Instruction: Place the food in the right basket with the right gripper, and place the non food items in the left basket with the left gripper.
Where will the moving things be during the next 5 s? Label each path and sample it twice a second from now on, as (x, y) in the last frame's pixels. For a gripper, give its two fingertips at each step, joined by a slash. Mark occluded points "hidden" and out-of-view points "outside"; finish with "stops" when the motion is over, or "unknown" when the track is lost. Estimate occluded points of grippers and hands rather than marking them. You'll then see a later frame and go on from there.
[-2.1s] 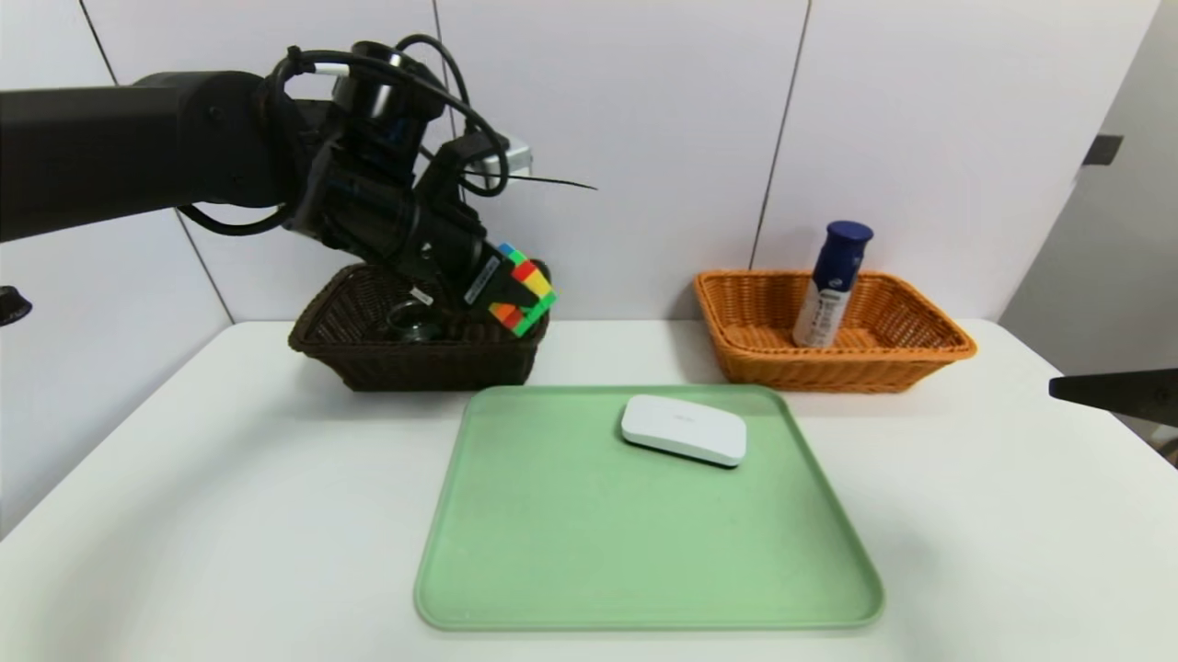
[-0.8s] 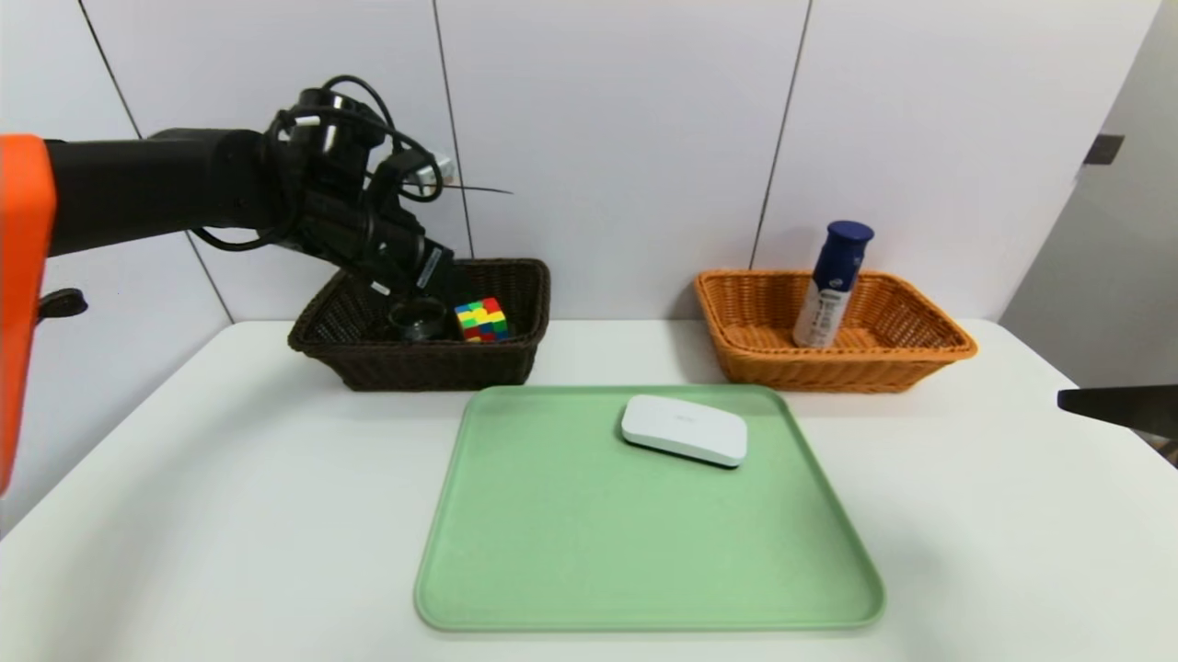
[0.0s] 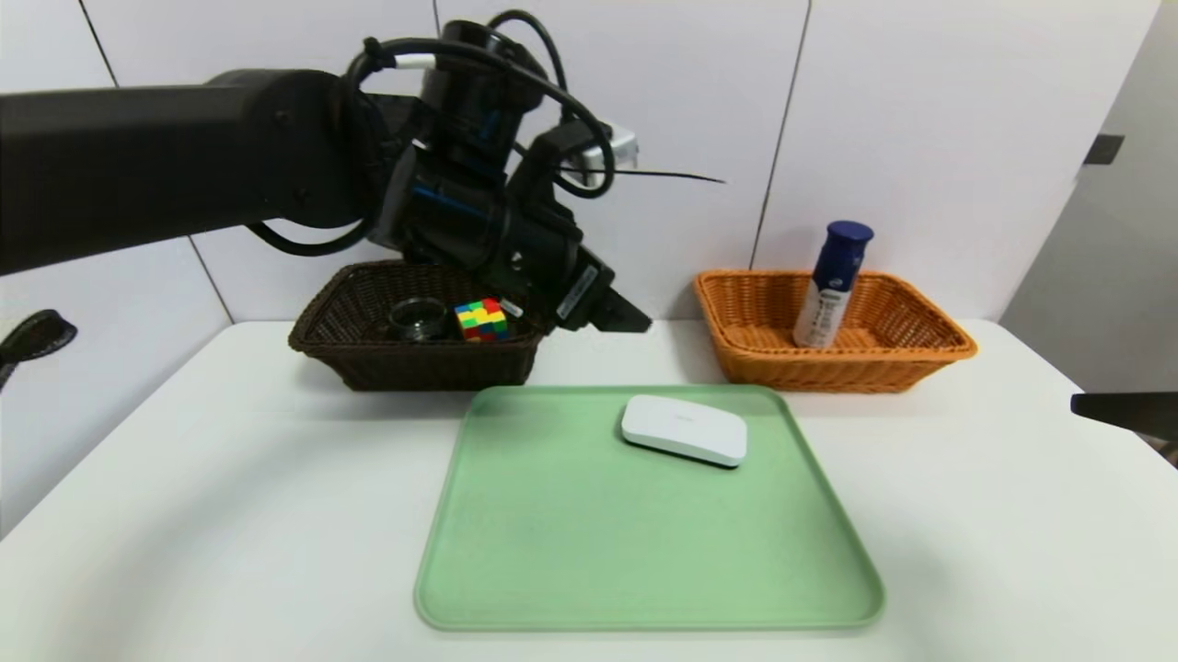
flat white box: (683, 430) (683, 430) (683, 430) (683, 430) (683, 430) (683, 430) (683, 430) (686, 432) (683, 427) (693, 376) (595, 305)
robot's left gripper: (583, 261)/(646, 315) (655, 334)/(690, 419) (699, 388)/(729, 474) (691, 369)/(718, 441) (676, 381)/(702, 451) (670, 394)/(701, 459) (669, 402)/(700, 466) (669, 406)/(699, 469) (674, 414)/(693, 453) (680, 368)/(701, 409) (621, 271)/(647, 306)
robot's right gripper: (1089, 393)/outside (1096, 407)/outside (1094, 427)/outside (1089, 455)/outside (1087, 464)/outside stops

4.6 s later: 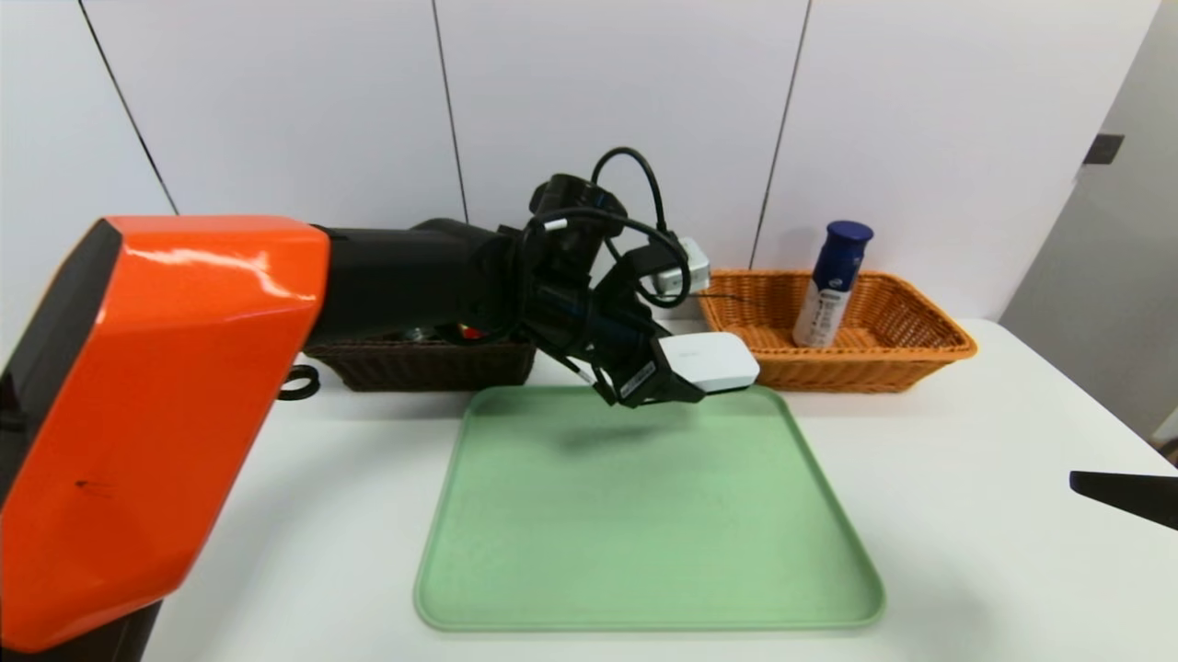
flat white box: (696, 364) (570, 291) (472, 254) (434, 270) (432, 279) (430, 289) (428, 296) stops
robot's left gripper: (680, 351)/(703, 393) (592, 255)/(618, 288) (450, 236)/(475, 260) (429, 267)/(444, 294) (434, 280)/(446, 308) (430, 273)/(444, 301) (428, 274)/(447, 308) (413, 223)/(447, 254) (369, 216)/(417, 222) (261, 303)/(333, 301) (105, 434)/(214, 437)
robot's right gripper: (1087, 469)/outside (1087, 472)/outside (1093, 480)/outside (1104, 490)/outside (1115, 493)/outside (1118, 497)/outside (1116, 496)/outside (1118, 496)/outside (1138, 488)/outside (1174, 478)/outside outside

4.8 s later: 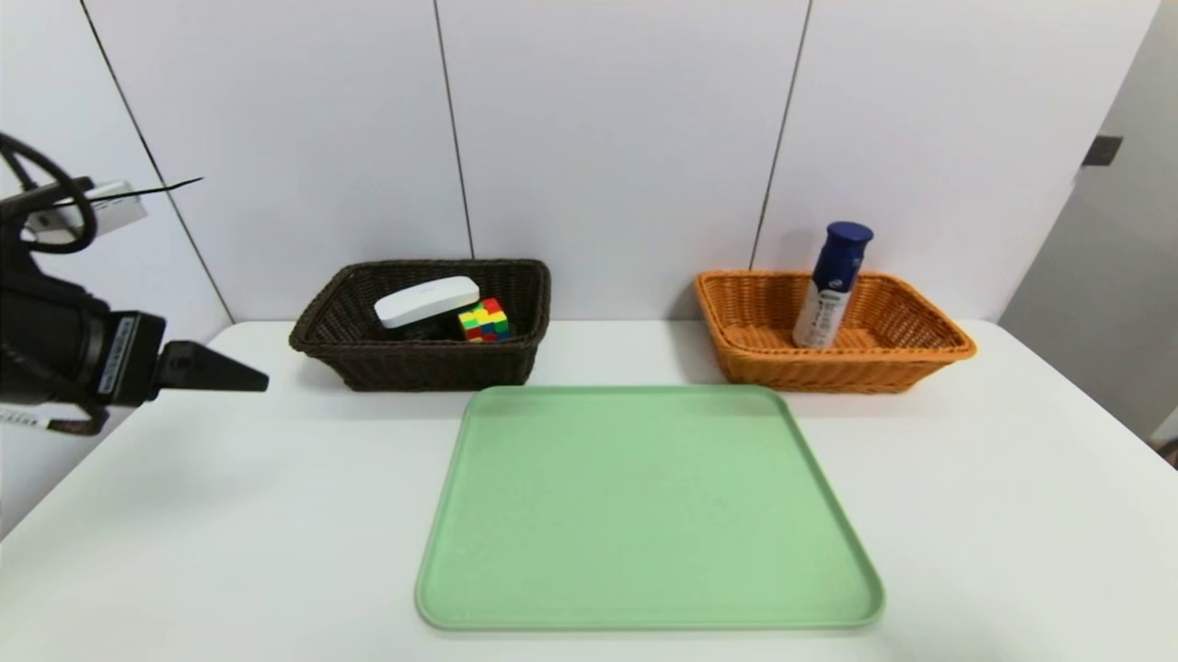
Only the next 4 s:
robot's left gripper: (174, 374)/(268, 373) (4, 509)/(133, 522) outside/(70, 651) outside outside outside outside outside outside

